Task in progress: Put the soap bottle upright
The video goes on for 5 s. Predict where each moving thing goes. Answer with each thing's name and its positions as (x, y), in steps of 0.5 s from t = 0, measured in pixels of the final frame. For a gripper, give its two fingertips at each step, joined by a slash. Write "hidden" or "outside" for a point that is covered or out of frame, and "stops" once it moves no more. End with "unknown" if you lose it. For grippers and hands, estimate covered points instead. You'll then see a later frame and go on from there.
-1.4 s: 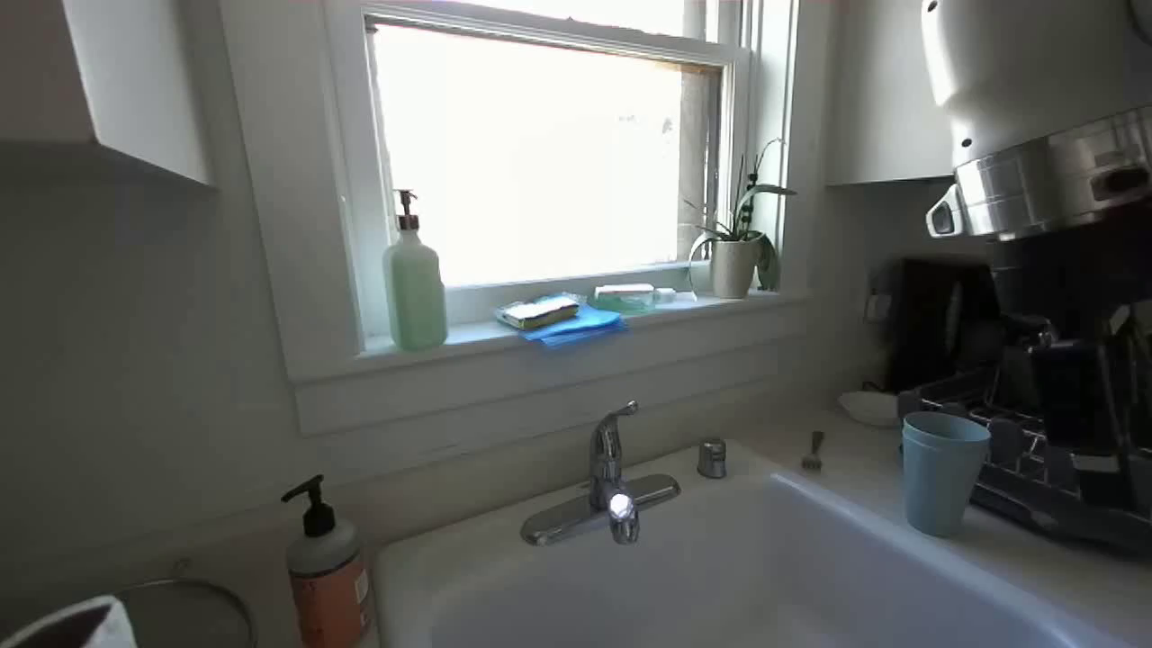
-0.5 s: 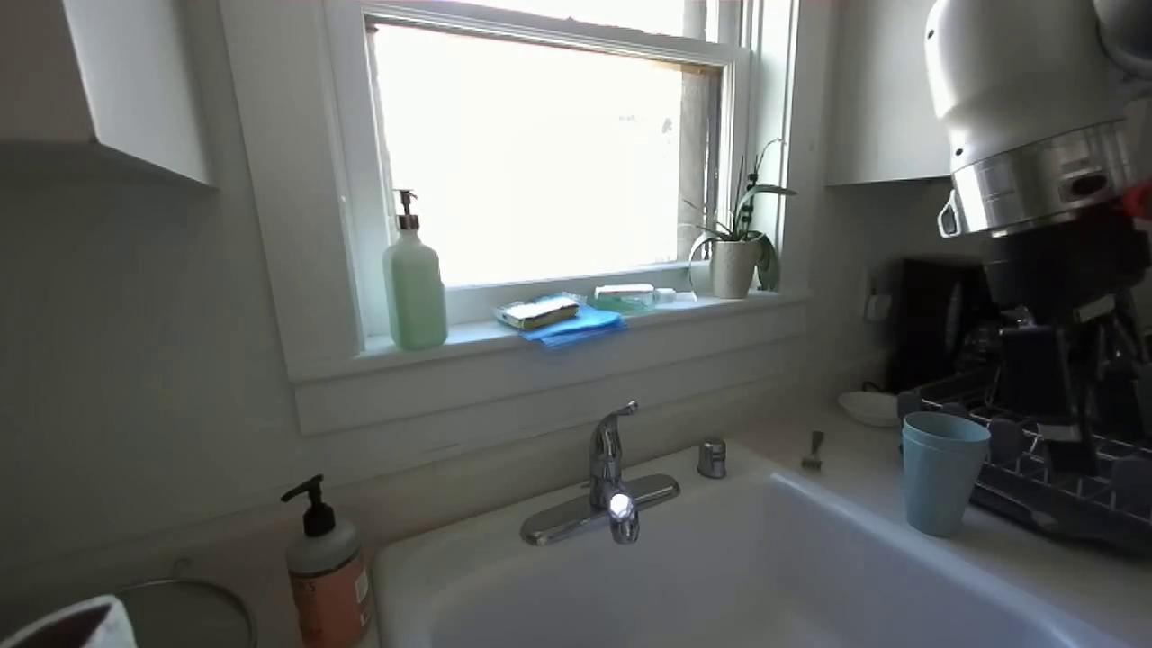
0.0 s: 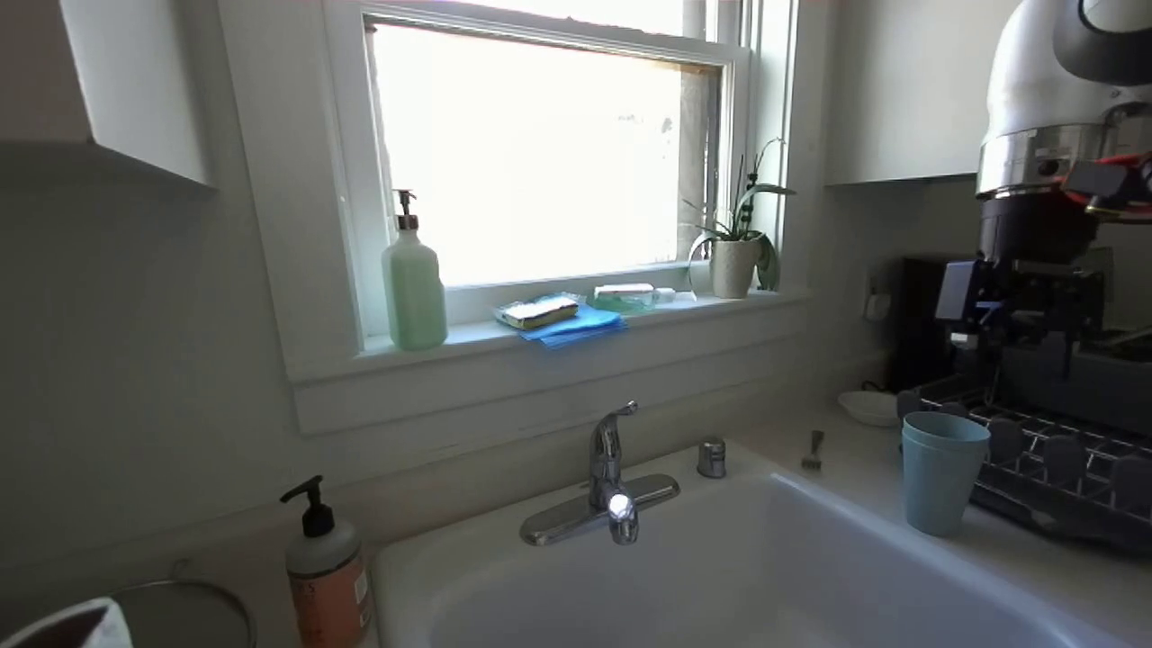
gripper: (1050, 375)/(975, 373) (1038, 378)/(962, 374) (953, 349)/(879, 337) (839, 321)/(780, 303) (812, 321)/(753, 301) (796, 320)/(741, 301) (762, 312)/(712, 294) (736, 314)/(689, 298) (723, 316)/(681, 303) (717, 314)/(681, 303) (709, 314)/(685, 307)

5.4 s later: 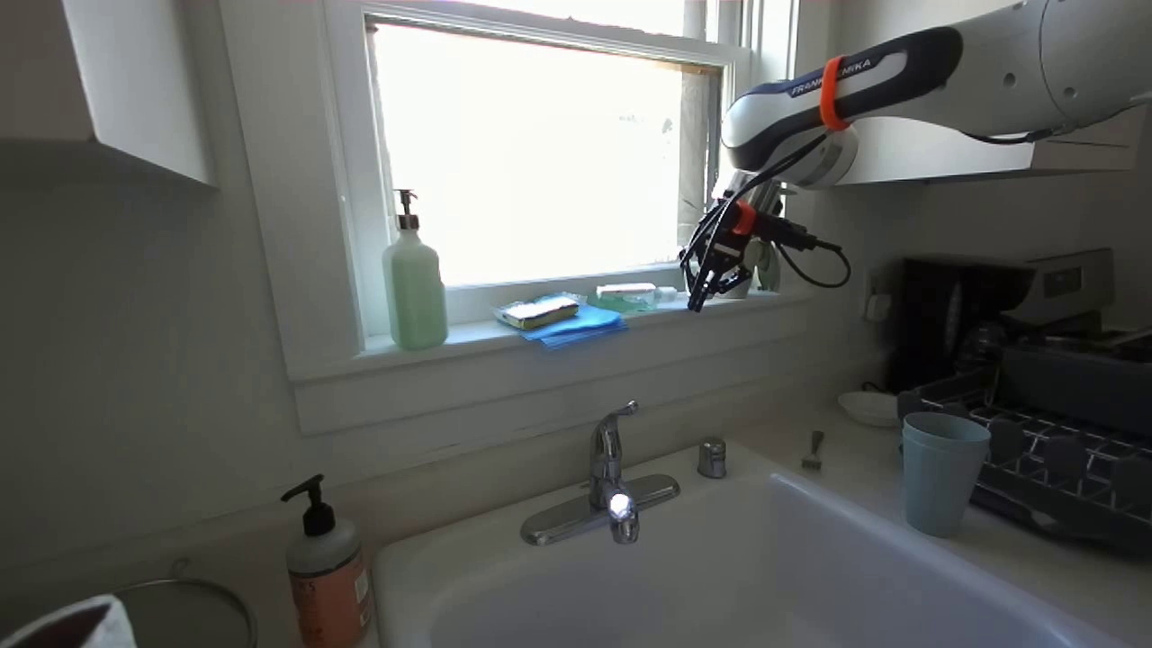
small clear green soap bottle: (639, 297) (640, 294) (653, 281) (662, 274) (664, 266) (666, 257) (669, 249) (670, 250) (666, 257) (658, 259) (653, 262)
gripper: (698, 312)/(693, 310) (697, 311)/(694, 310) (714, 283)/(711, 282) (725, 262)/(722, 263) (724, 255)/(721, 256) (717, 212)/(715, 213) (711, 195)/(709, 198) (707, 196)/(705, 198) (699, 201)/(697, 203) (680, 196)/(679, 199) (664, 197)/(664, 200)

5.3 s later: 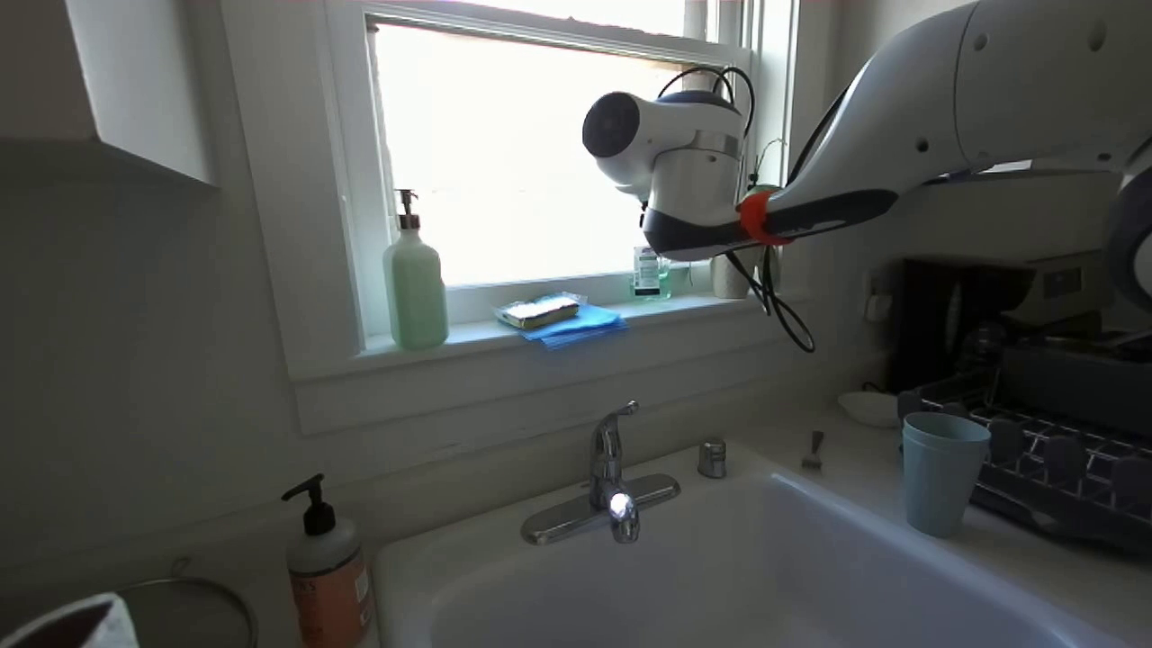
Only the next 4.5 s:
gripper: (661, 196)/(660, 202) (665, 175)/(661, 208) (670, 164)/(665, 214) (675, 166)/(670, 216) (675, 167)/(672, 217) (696, 185)/(692, 234) (700, 199)/(692, 247) (707, 187)/(688, 232) (730, 167)/(696, 202) (727, 176)/(684, 195)

